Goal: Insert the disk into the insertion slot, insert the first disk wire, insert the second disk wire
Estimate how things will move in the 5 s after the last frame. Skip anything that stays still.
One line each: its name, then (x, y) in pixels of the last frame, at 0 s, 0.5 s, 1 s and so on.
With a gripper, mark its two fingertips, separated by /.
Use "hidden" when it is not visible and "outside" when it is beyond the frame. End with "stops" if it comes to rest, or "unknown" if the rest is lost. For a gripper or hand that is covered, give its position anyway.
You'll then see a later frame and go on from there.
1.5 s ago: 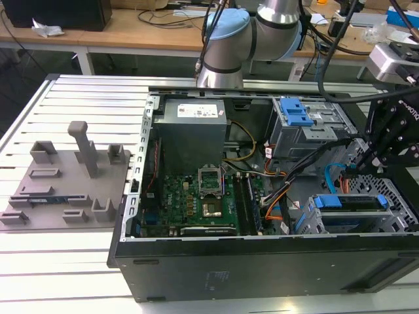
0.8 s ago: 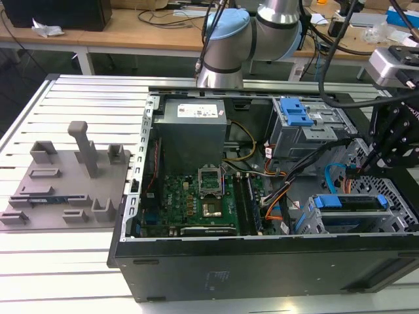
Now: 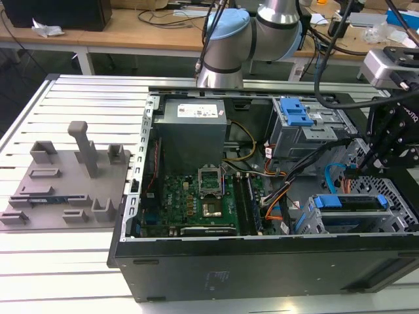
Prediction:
gripper: (368, 169)/(370, 172) (369, 173)/(370, 176) (370, 176)/(371, 180) (370, 178)/(372, 182) (370, 178)/(372, 181) (371, 179)/(373, 183) (371, 181)/(373, 184) (372, 183)/(373, 187) (372, 184)/(373, 188) stops

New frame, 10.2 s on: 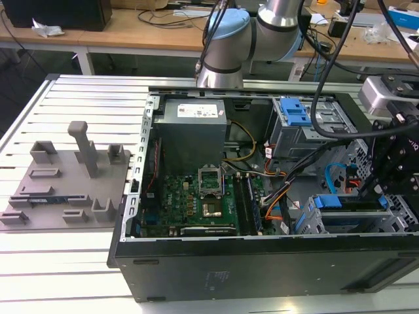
gripper: (369, 193)/(370, 196) (368, 193)/(370, 197) (368, 194)/(369, 198) (367, 192)/(370, 200) (365, 187)/(373, 205) (370, 177)/(378, 196) (375, 170)/(384, 188) stops

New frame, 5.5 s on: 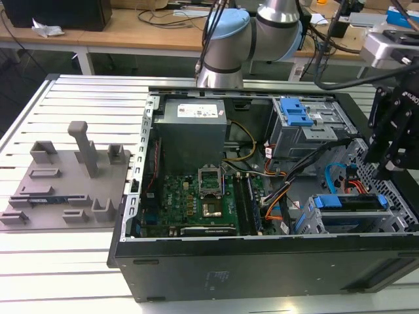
gripper: (371, 162)/(381, 178) (370, 161)/(381, 175) (360, 158)/(370, 171) (353, 163)/(362, 174) (353, 167)/(358, 174) (352, 169)/(357, 175) (351, 169)/(356, 176) (352, 171)/(355, 174) stops

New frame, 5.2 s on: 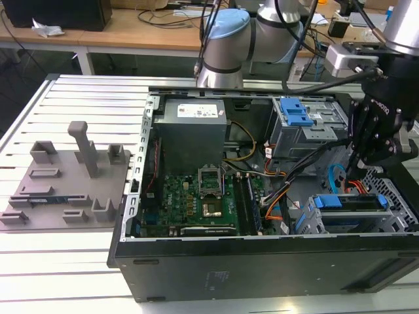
gripper: (354, 174)/(355, 176) (354, 177)/(355, 180) (353, 178)/(355, 181) (359, 182)/(361, 185) (358, 182)/(359, 185) (358, 182)/(359, 185) (358, 184)/(359, 187) (358, 184)/(359, 187) (359, 185)/(360, 189) stops

